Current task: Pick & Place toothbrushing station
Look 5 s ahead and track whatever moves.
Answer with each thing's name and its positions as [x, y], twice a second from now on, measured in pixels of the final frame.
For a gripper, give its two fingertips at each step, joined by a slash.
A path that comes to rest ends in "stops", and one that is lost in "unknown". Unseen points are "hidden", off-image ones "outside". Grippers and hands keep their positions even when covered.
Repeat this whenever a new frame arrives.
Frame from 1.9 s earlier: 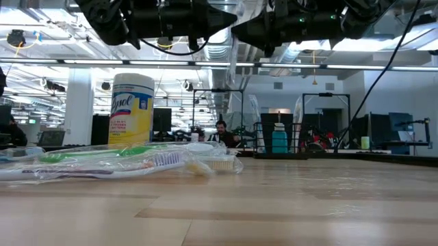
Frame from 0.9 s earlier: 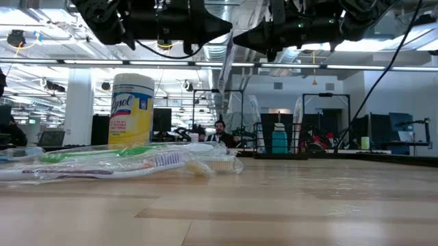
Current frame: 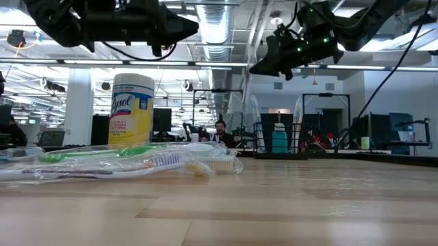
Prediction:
wrapped white toothbrush: [247, 81] [259, 85] [262, 89] [262, 103] [260, 117] [259, 123] stops
robot's left gripper: [198, 29]/[198, 25] [198, 29]/[198, 25] [198, 29]/[198, 25] [198, 29]/[198, 25] [198, 29]/[199, 25] [198, 29]/[198, 25] [198, 29]/[199, 25] [199, 37]/[199, 34] [175, 89]/[174, 86] [121, 118]/[121, 116] [81, 137]/[83, 135]
robot's right gripper: [251, 71]/[251, 71] [261, 74]/[261, 74] [267, 80]/[267, 80] [261, 93]/[261, 93] [260, 107]/[260, 107] [259, 107]/[261, 108] [258, 95]/[262, 97] [252, 70]/[255, 73] [247, 67]/[249, 70] stops

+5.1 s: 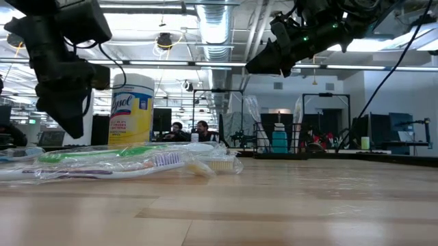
wrapped blue toothbrush: [15, 154] [15, 154] [15, 154] [15, 154] [15, 154] [7, 156] [22, 150] [40, 144] [70, 136] [142, 116] [180, 84]
robot's left gripper: [78, 138]/[80, 137] [61, 142]/[64, 142] [48, 143]/[52, 144] [43, 143]/[50, 144] [35, 145]/[43, 146] [22, 152]/[29, 155] [38, 155]/[38, 155] [70, 145]/[70, 145] [116, 125]/[117, 125] [170, 90]/[170, 90] [194, 51]/[194, 51]

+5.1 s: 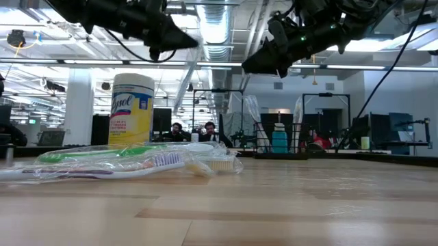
wrapped blue toothbrush: [187, 78] [216, 68] [231, 72] [232, 68] [234, 64] [234, 60] [231, 63] [234, 66] [246, 67] [267, 72] [291, 84]
robot's left gripper: [197, 44]/[197, 44] [216, 31]/[216, 31] [231, 35]/[231, 35] [230, 32]/[230, 32] [231, 23]/[231, 23] [231, 22]/[231, 21] [230, 24]/[230, 24] [222, 33]/[224, 31] [207, 31]/[208, 29] stops
robot's right gripper: [243, 66]/[245, 69] [240, 57]/[242, 61] [238, 52]/[240, 57] [236, 40]/[237, 46] [235, 36]/[236, 41] [235, 36]/[235, 36] [235, 36]/[235, 36] [238, 44]/[238, 44] [252, 42]/[252, 42] [273, 58]/[273, 58] [300, 68]/[300, 68]

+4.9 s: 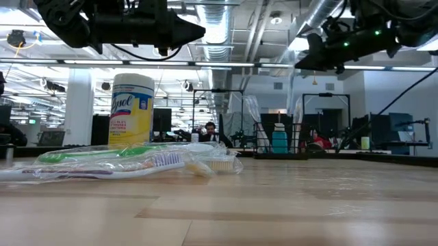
wrapped blue toothbrush: [291, 82] [294, 94] [297, 106] [297, 114] [297, 119] [296, 124] stops
robot's left gripper: [204, 32]/[205, 30] [204, 34]/[205, 31] [204, 35]/[205, 32] [205, 39]/[206, 36] [205, 40]/[206, 37] [205, 42]/[206, 39] [204, 52]/[205, 50] [196, 81]/[196, 79] [149, 132]/[147, 130] [119, 147]/[116, 146] [114, 150]/[111, 148]
robot's right gripper: [296, 66]/[296, 66] [306, 73]/[306, 73] [302, 87]/[302, 87] [299, 99]/[299, 99] [298, 108]/[298, 108] [296, 108]/[297, 108] [295, 97]/[299, 98] [289, 78]/[293, 80] stops

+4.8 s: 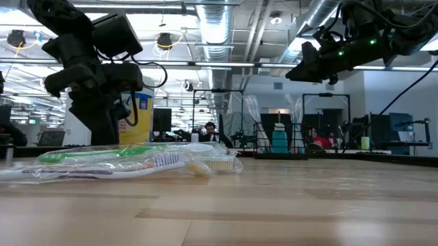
wrapped green toothbrush: [123, 152] [123, 152] [123, 152] [123, 152] [120, 153] [120, 150] [121, 133] [147, 100] [175, 77] [204, 53] [227, 34]
robot's left gripper: [115, 149]/[112, 148] [113, 151]/[110, 150] [105, 157]/[102, 156] [106, 158]/[103, 158] [100, 163]/[99, 163] [110, 150]/[110, 150] [119, 127]/[119, 127] [143, 96]/[143, 96] [178, 39]/[178, 39] [200, 33]/[200, 33] [225, 35]/[225, 35]
robot's right gripper: [287, 76]/[290, 78] [287, 76]/[290, 78] [287, 77]/[290, 78] [287, 77]/[290, 78] [287, 77]/[290, 79] [287, 77]/[290, 79] [287, 77]/[290, 79] [284, 72]/[288, 74] [278, 51]/[280, 55] [276, 38]/[277, 43] [254, 40]/[255, 44]

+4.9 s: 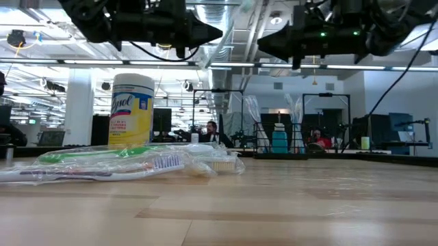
wrapped green toothbrush: [227, 35] [227, 31] [228, 27] [234, 28] [244, 32] [250, 40] [252, 56] [254, 71] [262, 87] [270, 94] [270, 100]
robot's left gripper: [222, 33]/[222, 33] [225, 31]/[225, 31] [225, 26]/[225, 26] [229, 25]/[229, 25] [246, 34]/[246, 34] [245, 33]/[245, 33] [237, 36]/[239, 34] [220, 39]/[222, 37] stops
robot's right gripper: [258, 42]/[259, 46] [246, 28]/[247, 33] [247, 20]/[248, 25] [247, 16]/[248, 23] [247, 18]/[248, 25] [248, 21]/[248, 22] [249, 29]/[249, 30] [254, 50]/[254, 51] [263, 68]/[264, 68] [269, 74]/[270, 74] [268, 79]/[269, 79]

